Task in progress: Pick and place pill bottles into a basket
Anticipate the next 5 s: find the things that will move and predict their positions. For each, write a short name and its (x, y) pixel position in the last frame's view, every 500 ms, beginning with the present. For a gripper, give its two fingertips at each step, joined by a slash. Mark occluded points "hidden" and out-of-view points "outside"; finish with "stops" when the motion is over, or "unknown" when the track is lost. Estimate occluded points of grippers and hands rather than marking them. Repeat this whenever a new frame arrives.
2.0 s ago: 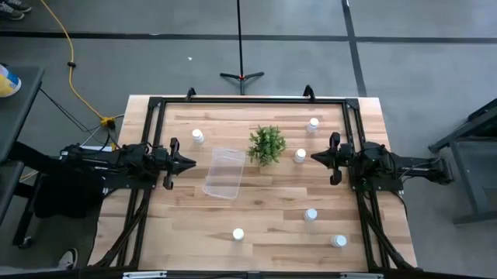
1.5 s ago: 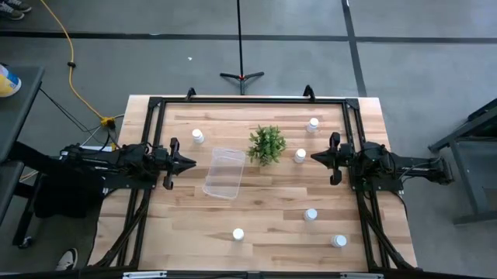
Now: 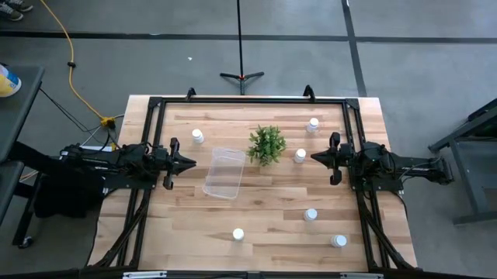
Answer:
robot's right gripper: (311, 156)/(311, 156) (311, 156)/(311, 156) (311, 156)/(311, 156) (312, 148)/(312, 148) (314, 140)/(316, 137) (325, 128)/(329, 122) (317, 136)/(321, 127) (310, 145)/(316, 134) (303, 154)/(309, 141) (297, 155)/(304, 143) (295, 160)/(300, 148)

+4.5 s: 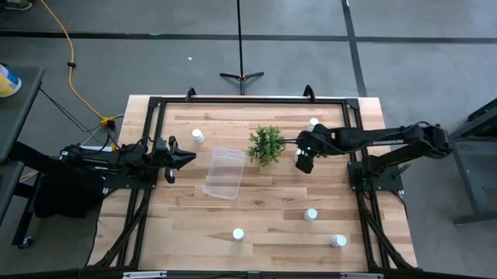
white pill bottle: (300, 156) (300, 156) (300, 156) (300, 156) (300, 156) (297, 155) (282, 152) (268, 148) (255, 146) (250, 146) (250, 145)
robot's left gripper: (195, 154)/(195, 157) (195, 154)/(195, 157) (195, 154)/(195, 157) (195, 154)/(195, 157) (195, 154)/(195, 157) (195, 154)/(195, 157) (195, 154)/(195, 157) (196, 154)/(195, 158) (193, 146)/(191, 156) (198, 143)/(198, 154) (217, 139)/(220, 154)
robot's right gripper: (297, 155)/(304, 143) (295, 160)/(300, 148) (295, 162)/(299, 151) (296, 161)/(299, 151) (298, 160)/(301, 153) (297, 166)/(299, 160) (281, 154)/(284, 149) (265, 148)/(267, 142) (252, 149)/(254, 143) stops

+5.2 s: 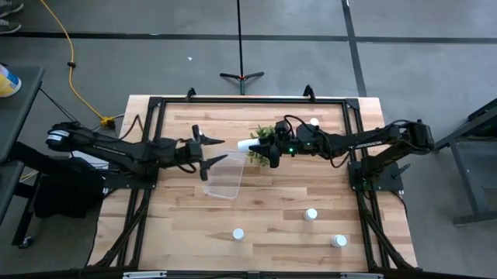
white pill bottle: (250, 145) (251, 146) (252, 146) (253, 146) (253, 146) (253, 145) (254, 145) (254, 145) (255, 144) (250, 139) (234, 136)
robot's left gripper: (225, 141)/(228, 156) (235, 142)/(238, 157) (244, 139)/(247, 154) (251, 139)/(253, 154) (250, 139)/(252, 154) (250, 139)/(252, 153) (251, 137)/(253, 153) (252, 139)/(254, 153) (252, 138)/(254, 149) (252, 134)/(254, 144) (231, 129)/(235, 139)
robot's right gripper: (250, 146)/(251, 142) (250, 147)/(252, 142) (251, 147)/(253, 142) (252, 147)/(254, 142) (252, 147)/(254, 142) (252, 147)/(254, 142) (252, 147)/(255, 141) (253, 147)/(255, 142) (252, 147)/(255, 142) (253, 147)/(256, 140) (258, 142)/(262, 134)

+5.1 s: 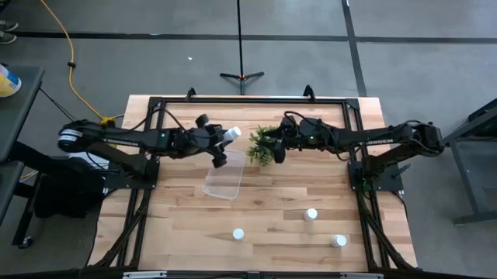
white pill bottle: (231, 136) (232, 149) (229, 153) (226, 155) (229, 158) (231, 159) (231, 159) (231, 160) (233, 162) (235, 164) (232, 162)
robot's left gripper: (227, 131)/(232, 141) (231, 147)/(234, 156) (228, 151)/(230, 159) (225, 154)/(227, 162) (229, 157)/(231, 165) (231, 157)/(233, 165) (231, 157)/(233, 165) (231, 157)/(233, 165) (234, 161)/(235, 169) (237, 161)/(237, 170) (229, 158)/(228, 168)
robot's right gripper: (258, 141)/(262, 133) (258, 143)/(262, 135) (259, 143)/(262, 136) (259, 140)/(263, 132) (259, 138)/(264, 131) (259, 139)/(264, 131) (259, 139)/(264, 131) (256, 153)/(258, 143) stops

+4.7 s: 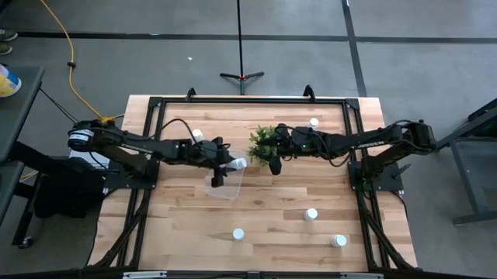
white pill bottle: (236, 164) (229, 160) (228, 160) (227, 160) stops
robot's left gripper: (236, 160)/(236, 169) (227, 155)/(227, 165) (227, 157)/(225, 166) (229, 156)/(227, 165) (228, 154)/(227, 163) (228, 151)/(226, 165) (228, 145)/(226, 158) (219, 136)/(220, 148) (204, 121)/(209, 132) (199, 130)/(204, 140) (190, 121)/(198, 128)

